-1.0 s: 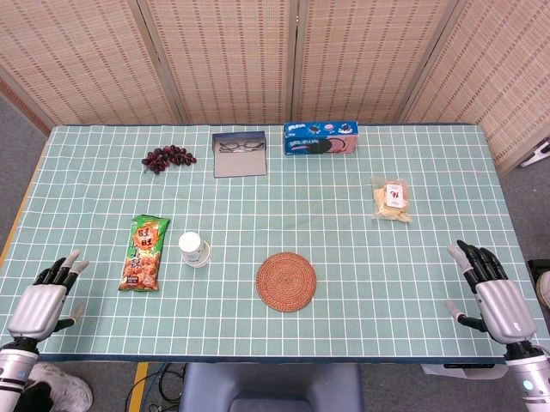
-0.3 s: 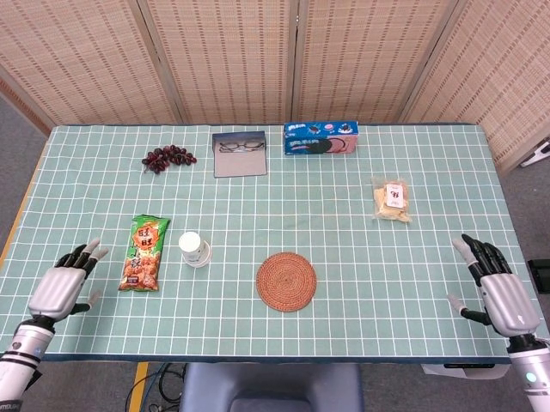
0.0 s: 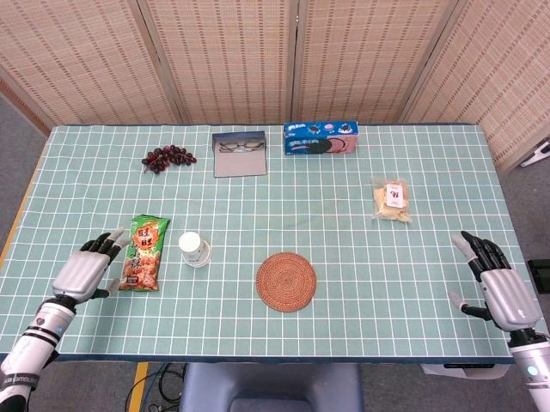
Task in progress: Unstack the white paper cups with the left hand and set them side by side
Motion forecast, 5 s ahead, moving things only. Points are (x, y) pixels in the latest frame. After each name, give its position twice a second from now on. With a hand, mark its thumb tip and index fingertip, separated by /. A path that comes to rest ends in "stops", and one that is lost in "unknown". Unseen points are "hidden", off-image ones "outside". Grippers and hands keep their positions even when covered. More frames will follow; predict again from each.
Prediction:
white paper cup: (193, 248) (193, 248) (193, 248) (193, 248) (193, 248) (193, 248) (193, 248) (194, 248) (194, 247) (191, 243) (175, 233)
left hand: (118, 281)/(129, 240) (152, 270)/(168, 230) (168, 255)/(188, 220) (174, 257)/(194, 221) (177, 258)/(196, 224) (180, 258)/(198, 226) (183, 256)/(199, 229) (184, 256)/(200, 231) (184, 254)/(200, 230) (181, 250)/(197, 224) (165, 243)/(180, 214)
right hand: (450, 293)/(454, 237) (451, 293)/(455, 237) (455, 288)/(458, 233) (460, 285)/(469, 227) (460, 286)/(468, 230) stops

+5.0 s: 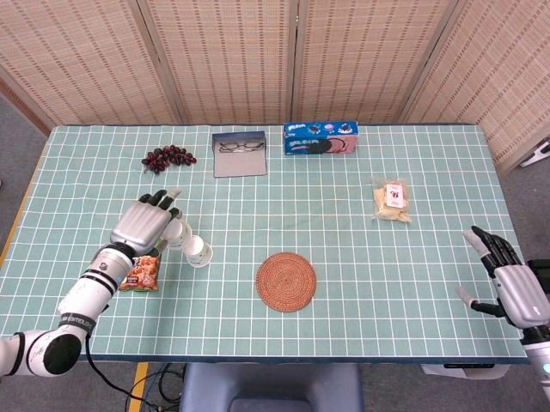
white paper cup: (175, 233) (156, 234) (154, 241) (158, 245) (163, 251) (167, 253) stops
left hand: (165, 243)/(180, 214) (145, 245)/(159, 215) (143, 251)/(157, 222) (147, 255)/(160, 227) (152, 259)/(165, 233) (156, 261)/(167, 235) (159, 262)/(169, 236) (159, 262)/(169, 235) (157, 260)/(169, 230) (146, 260)/(158, 225) (118, 263)/(128, 224)
right hand: (458, 289)/(465, 232) (456, 290)/(462, 233) (455, 292)/(459, 234) (456, 292)/(461, 234) (457, 293)/(463, 235) (459, 294)/(465, 236) (460, 294)/(466, 236) (460, 293)/(466, 235) (460, 292)/(466, 234) (458, 293)/(463, 235) (452, 296)/(456, 239)

